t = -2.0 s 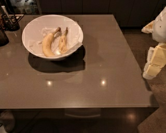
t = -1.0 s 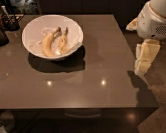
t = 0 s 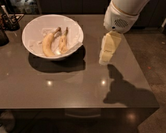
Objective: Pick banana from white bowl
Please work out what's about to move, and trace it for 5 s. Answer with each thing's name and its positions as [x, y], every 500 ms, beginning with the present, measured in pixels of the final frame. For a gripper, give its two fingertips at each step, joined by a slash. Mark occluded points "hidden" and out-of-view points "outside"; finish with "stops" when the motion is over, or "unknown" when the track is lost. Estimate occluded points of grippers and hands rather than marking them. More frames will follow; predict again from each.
robot gripper: [103, 64]/[105, 25] [95, 60]/[100, 24] [85, 54]/[96, 23] [76, 48]/[94, 23] [73, 45]/[92, 22] [63, 44]/[84, 24] [56, 45]/[81, 25] [54, 46]/[80, 27] [54, 46]/[79, 28] [51, 47]/[75, 29] [49, 48]/[71, 31]

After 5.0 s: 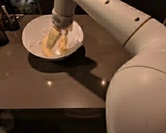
robot gripper: [49, 48]/[71, 31] [51, 49]/[71, 34] [52, 51]/[70, 38] [54, 51]/[70, 41] [56, 52]/[68, 44] [58, 52]/[67, 46] [59, 52]/[66, 47] [58, 52]/[65, 47] [59, 50]/[65, 45] [60, 49]/[65, 44] [61, 50]/[67, 44]

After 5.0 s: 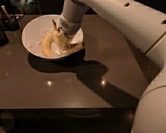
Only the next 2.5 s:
bruised yellow banana: [65, 42] [66, 42] [71, 43] [79, 48] [88, 54] [93, 59]
robot gripper: [61, 50]/[67, 44] [63, 51]/[68, 45] [68, 53]/[73, 46] [75, 58]/[80, 51] [83, 64]/[88, 57] [88, 69]/[93, 61]

